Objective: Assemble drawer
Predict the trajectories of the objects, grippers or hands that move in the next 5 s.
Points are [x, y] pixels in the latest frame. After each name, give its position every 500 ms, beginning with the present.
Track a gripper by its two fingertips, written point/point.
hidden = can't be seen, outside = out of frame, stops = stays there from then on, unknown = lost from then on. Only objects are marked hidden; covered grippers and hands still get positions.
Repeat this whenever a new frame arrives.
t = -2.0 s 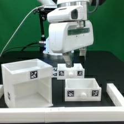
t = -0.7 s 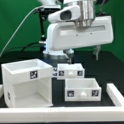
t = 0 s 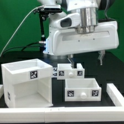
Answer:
small white drawer with knob: [83, 90] [83, 90] [83, 90] [82, 90] [85, 85] [98, 72] [108, 68] [112, 71] [111, 75] [111, 76] [111, 76]
gripper: [77, 69]/[97, 66] [84, 79]/[104, 76] [85, 86]/[105, 84] [90, 89]/[99, 88] [91, 78]/[92, 78] [117, 63]/[119, 62] [122, 64]/[123, 64] outside [122, 72]/[123, 72] [117, 69]/[123, 68] [103, 58]/[121, 56]

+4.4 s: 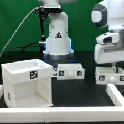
gripper: [119, 72]/outside [103, 58]/[121, 56] [96, 57]/[114, 54] [87, 48]/[107, 44] [60, 45]/[81, 40] [57, 46]/[79, 40] [36, 49]/[57, 44] [35, 54]/[56, 49] [33, 71]/[53, 67] [40, 70]/[47, 69] [43, 70]/[44, 69]

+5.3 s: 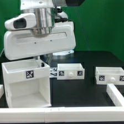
large white drawer housing: [27, 84] [41, 80] [57, 80] [77, 79] [90, 79] [93, 80] [98, 83] [102, 84] [103, 84] [103, 85] [103, 86]
gripper: [43, 69]/[44, 69] [56, 68]/[58, 68] [66, 69]/[67, 69] [79, 69]/[79, 69] [89, 73]/[89, 74] [91, 74]/[92, 74] [97, 78]/[97, 78] [104, 78]/[104, 79] [105, 78]/[105, 79] [106, 79]/[106, 80] [106, 79]/[106, 80]

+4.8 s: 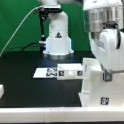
large white drawer housing: [104, 85] [101, 87] stops
gripper: [107, 79]/[107, 80] [106, 79]/[107, 80] [100, 58]/[111, 65] [100, 53]/[121, 58] [101, 45]/outside [102, 45]/[123, 48] [108, 43]/[119, 48] [111, 41]/[113, 49] [110, 40]/[110, 50] [112, 40]/[112, 50] [110, 40]/[111, 50]

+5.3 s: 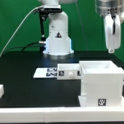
small white drawer with knob: [111, 76] [111, 76] [111, 76] [111, 76] [111, 76] [111, 76] [111, 76] [111, 76] [109, 70] [102, 57] [93, 52]
gripper: [110, 40]/[111, 51] [107, 41]/[114, 51] [107, 45]/[123, 50] [103, 53]/[122, 54] [103, 63]/[121, 62] [98, 68]/[114, 66] [93, 73]/[110, 72] [91, 76]/[105, 76] [97, 76]/[98, 76] [84, 52]/[85, 52] [82, 53]/[83, 53]

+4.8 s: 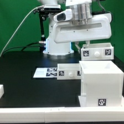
small white drawer with knob: [97, 52] [86, 52] [74, 53] [62, 57] [51, 65] [51, 71] [42, 82] [40, 87] [40, 90] [40, 93] [40, 96]
gripper: [83, 53]/[84, 53] [68, 48]/[69, 48] [66, 47]/[66, 48] [52, 55]/[52, 55] [53, 56]/[52, 56] [50, 66]/[50, 66] [41, 74]/[41, 74] [37, 80]/[37, 80] [35, 84]/[35, 85] [37, 86]/[37, 88] [36, 77]/[37, 82]

